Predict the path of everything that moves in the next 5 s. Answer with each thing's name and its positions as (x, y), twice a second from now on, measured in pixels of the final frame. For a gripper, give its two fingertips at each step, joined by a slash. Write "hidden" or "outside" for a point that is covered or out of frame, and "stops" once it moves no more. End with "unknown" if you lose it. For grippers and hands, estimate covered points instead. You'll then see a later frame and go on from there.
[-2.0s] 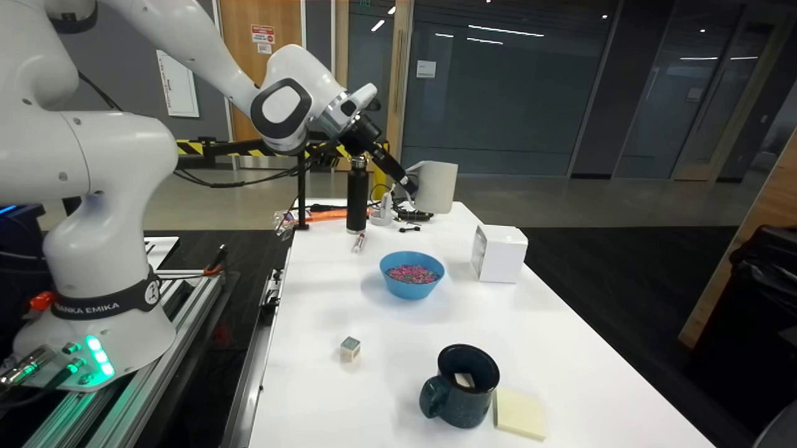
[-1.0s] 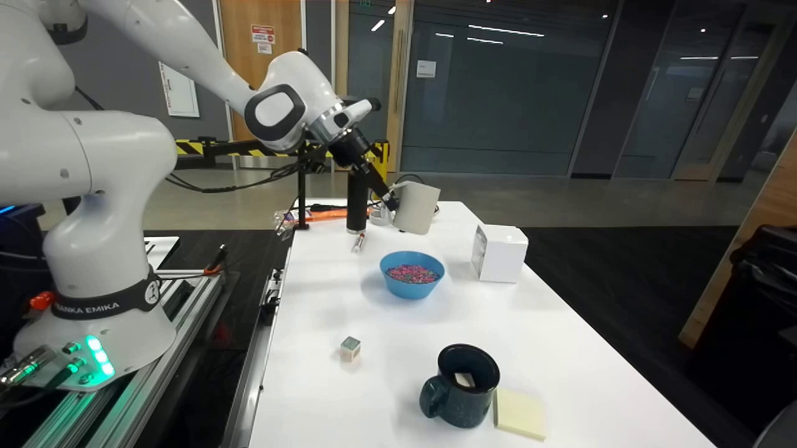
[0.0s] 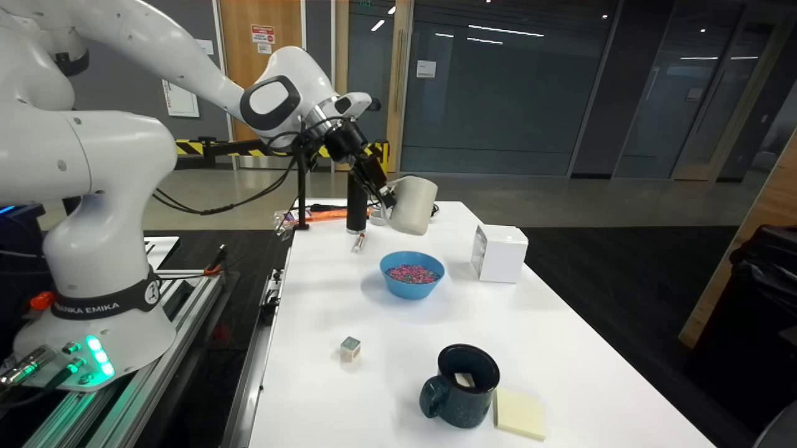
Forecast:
beige mug: (412, 205) (413, 199) (414, 191) (413, 185) (413, 183) (413, 183) (412, 183) (410, 193) (407, 201) (408, 204) (409, 209)
gripper: (392, 205)/(390, 207) (393, 198)/(390, 201) (395, 188)/(392, 193) (395, 181)/(391, 186) (397, 174)/(393, 180) (398, 169)/(394, 175) (397, 175)/(393, 182) (394, 185)/(389, 192) (393, 191)/(387, 198) (394, 195)/(389, 202) (394, 201)/(389, 209)

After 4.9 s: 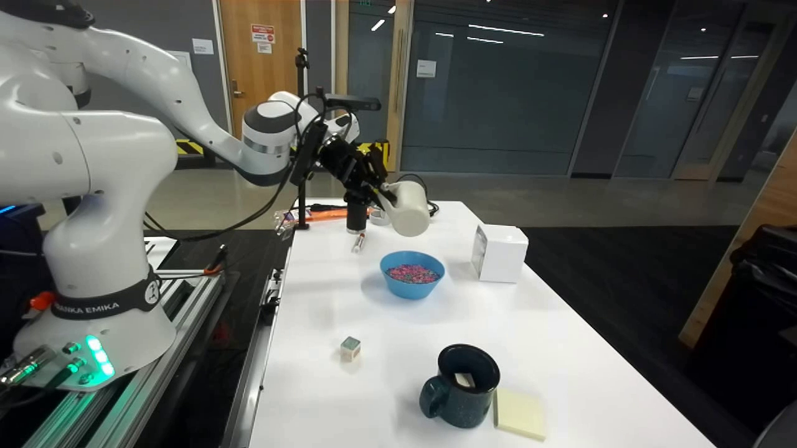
beige mug: (408, 208) (409, 217) (408, 225) (408, 232) (412, 235) (416, 238) (416, 239) (418, 243) (421, 242) (425, 239) (428, 237)
gripper: (393, 200)/(389, 208) (393, 210)/(388, 217) (392, 218)/(387, 225) (394, 227)/(389, 233) (399, 230)/(393, 237) (405, 228)/(399, 236) (404, 229)/(399, 236) (405, 231)/(400, 239) (415, 229)/(410, 237) (418, 224)/(413, 232) (418, 221)/(413, 228)

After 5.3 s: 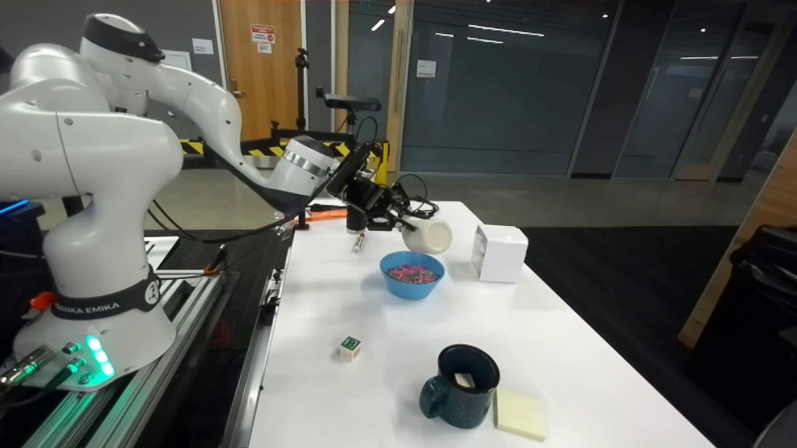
beige mug: (428, 236) (428, 233) (428, 233) (428, 232) (436, 223) (448, 208) (458, 195) (463, 199) (460, 217) (454, 238) (487, 303)
gripper: (418, 219)/(413, 227) (418, 216)/(413, 223) (416, 217)/(411, 224) (419, 220)/(412, 227) (427, 210)/(421, 217) (437, 198)/(430, 204) (443, 187)/(438, 192) (447, 198)/(444, 199) (440, 220)/(438, 218) (434, 243)/(433, 239) (442, 272)/(439, 261)

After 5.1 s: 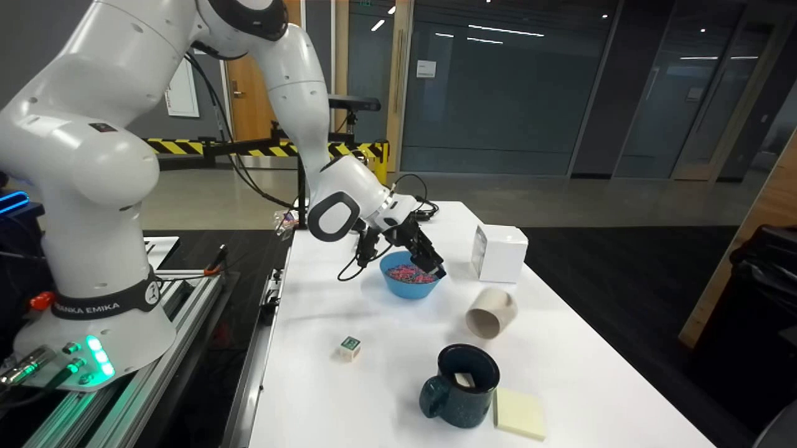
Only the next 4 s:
beige mug: (492, 312) (550, 355) stops

